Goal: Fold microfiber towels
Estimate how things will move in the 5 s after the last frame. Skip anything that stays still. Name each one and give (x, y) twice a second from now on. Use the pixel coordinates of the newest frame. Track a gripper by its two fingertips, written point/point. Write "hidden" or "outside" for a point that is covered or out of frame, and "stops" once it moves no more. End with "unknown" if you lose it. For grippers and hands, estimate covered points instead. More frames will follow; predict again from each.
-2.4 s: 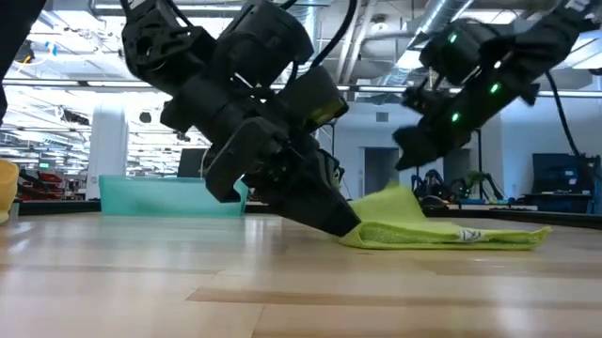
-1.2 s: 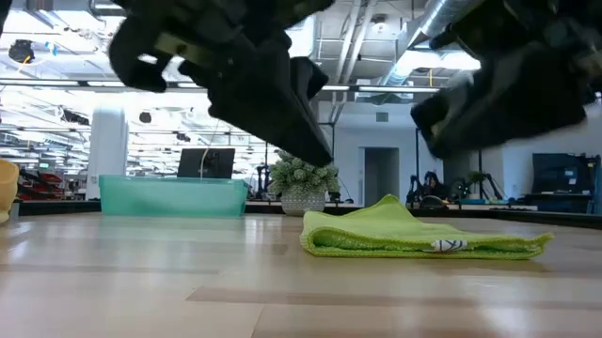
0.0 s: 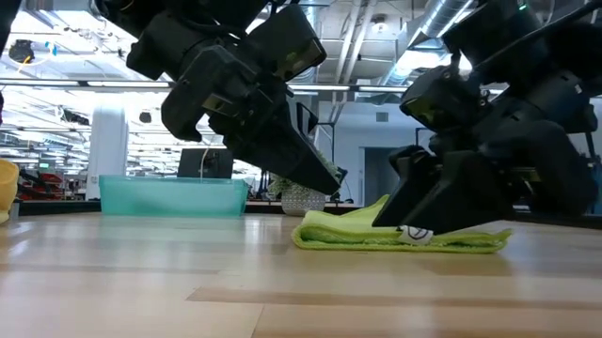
green microfiber towel: (399, 231) (386, 229) (382, 229) (381, 229) (381, 229) (384, 229) (389, 229) (393, 229) (395, 229) (399, 229) (422, 232)
robot's left gripper: (336, 191)/(336, 191) (337, 191)/(337, 191) (339, 189)/(339, 189) (339, 189)/(339, 189) (339, 189)/(339, 189) (344, 176)/(344, 176) (331, 191)/(331, 191) (329, 193)/(329, 194) (327, 196)/(327, 196) (330, 197)/(330, 197) (296, 211)/(296, 211)
robot's right gripper: (398, 239)/(375, 228) (385, 236)/(367, 227) (380, 235)/(365, 226) (380, 234)/(364, 226) (380, 234)/(364, 226) (380, 234)/(365, 226) (390, 206)/(374, 210) (404, 85)/(376, 114) (391, 225)/(374, 218) (387, 221)/(376, 216) (429, 252)/(416, 247)

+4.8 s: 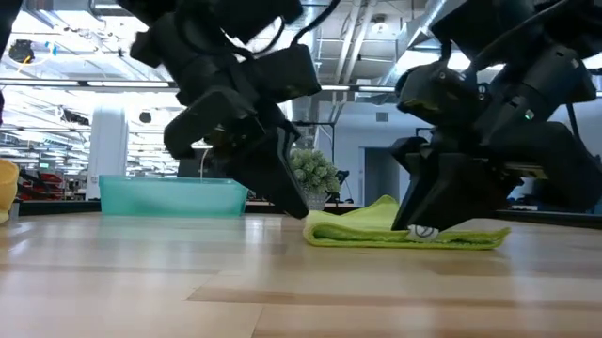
green microfiber towel: (402, 229) (453, 237) (485, 246) (485, 246) (485, 246) (488, 247) (503, 201) (499, 183) (481, 202) (471, 213) (461, 224)
robot's left gripper: (303, 217)/(303, 217) (294, 174)/(294, 174) (261, 106)/(261, 106) (253, 93)/(253, 93) (263, 78)/(263, 78) (301, 108)/(301, 108) (356, 132)/(356, 132) (373, 227)/(373, 227) (350, 205)/(350, 205) (300, 200)/(300, 200) (318, 188)/(318, 188)
robot's right gripper: (412, 246)/(400, 239) (474, 247)/(458, 245) outside (599, 198)/(579, 201) (548, 172)/(480, 174) (583, 319)/(538, 298) outside (568, 42)/(563, 45) (399, 155)/(398, 156) (381, 199)/(381, 199) (379, 209)/(378, 210)

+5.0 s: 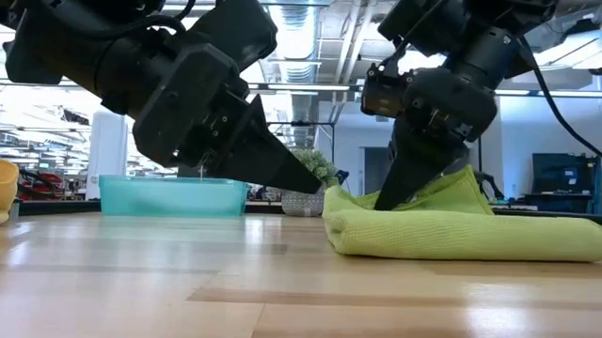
green microfiber towel: (461, 224) (465, 227) (464, 229) (463, 231) (461, 233) (467, 234) (474, 236) (477, 224) (482, 191) (482, 185) (477, 197)
robot's left gripper: (318, 188)/(318, 188) (342, 153)/(342, 153) (350, 139)/(350, 139) (364, 246)/(364, 246) (423, 168)/(423, 168) (348, 233)/(348, 233) (363, 181)/(363, 181) (362, 235)/(362, 235) (380, 228)/(380, 228) (395, 182)/(395, 182) (353, 179)/(353, 179)
robot's right gripper: (379, 209)/(378, 210) (386, 229)/(385, 230) (412, 158)/(407, 167) (425, 229)/(426, 229) (434, 187)/(433, 188) (486, 244)/(483, 243) (506, 146)/(464, 154) (465, 267)/(431, 245) (490, 201)/(478, 200) (474, 135)/(467, 139) (420, 167)/(417, 169)

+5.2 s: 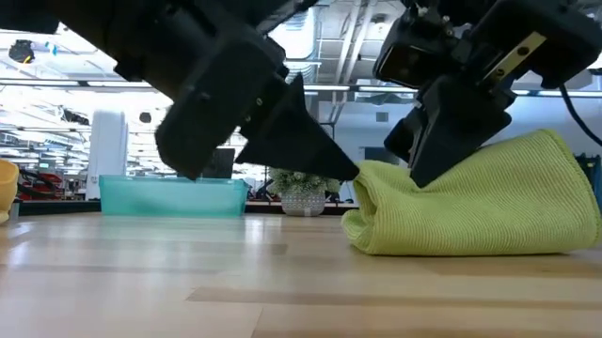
green microfiber towel: (475, 202) (457, 207) (447, 215) (437, 220) (429, 222) (429, 223) (429, 222) (433, 222) (394, 225) (335, 147) (268, 121)
robot's left gripper: (354, 174)/(354, 174) (373, 174)/(373, 174) (362, 204)/(362, 204) (358, 207)/(358, 207) (381, 143)/(381, 143) (391, 172)/(409, 164) (387, 232)/(399, 227) (388, 266)/(392, 268) (369, 243)/(369, 243) (333, 114)/(333, 114) (276, 86)/(276, 86)
robot's right gripper: (415, 182)/(413, 183) (393, 184)/(391, 186) (383, 181)/(382, 182) (443, 207)/(438, 208) (439, 190)/(435, 192) (489, 176)/(479, 181) (575, 126)/(546, 139) (600, 106)/(566, 125) outside/(577, 118) outside outside/(598, 112)

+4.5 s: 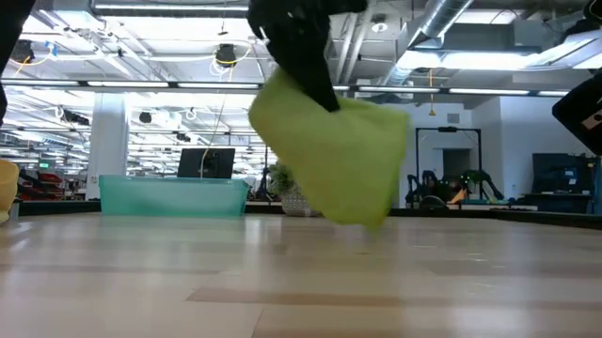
green microfiber towel: (335, 147) (268, 121) (228, 148) (204, 185) (195, 193) (196, 194) (193, 194) (191, 194) (189, 194) (192, 196) (199, 197)
robot's left gripper: (333, 114)/(333, 114) (276, 86)/(276, 86) (221, 125)/(221, 125) (204, 178)/(204, 178) (198, 193)/(198, 193) (213, 171)/(216, 169) (221, 182)/(223, 182) (215, 188)/(215, 189) (210, 183)/(210, 183) (216, 201)/(216, 201) (217, 189)/(220, 192)
robot's right gripper: outside outside/(598, 112) (545, 109)/(524, 120) (494, 96)/(482, 105) (488, 100)/(477, 108) (492, 99)/(480, 109) (492, 101)/(481, 111) (496, 101)/(484, 111) stops

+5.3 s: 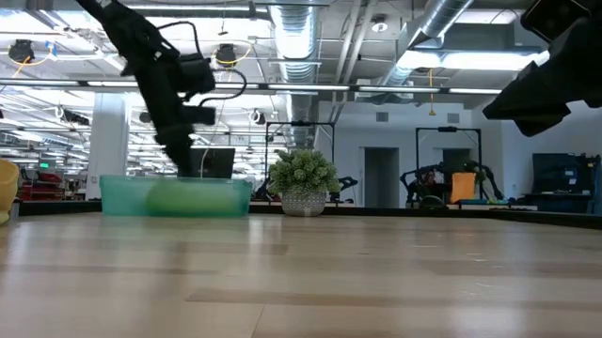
yellow microfiber towel: (5, 190) (5, 190) (5, 190) (5, 190) (5, 190) (5, 190) (4, 190) (4, 192) (118, 166) (232, 141) (232, 174)
robot's left gripper: (191, 176)/(193, 178) (174, 203)/(174, 203) (209, 176)/(211, 177) (232, 209)/(233, 209) (228, 155)/(229, 155) (147, 137)/(145, 135) outside outside (111, 121)/(112, 120) (206, 13)/(206, 13) (190, 198)/(190, 198)
robot's right gripper: (498, 104)/(485, 115) (498, 107)/(486, 117) (499, 108)/(487, 118) (502, 108)/(489, 118) (498, 109)/(486, 119) (498, 109)/(486, 119) (495, 109)/(484, 119) (498, 108)/(486, 118) (494, 107)/(483, 117) (489, 107)/(480, 117) (377, 118)/(373, 128)

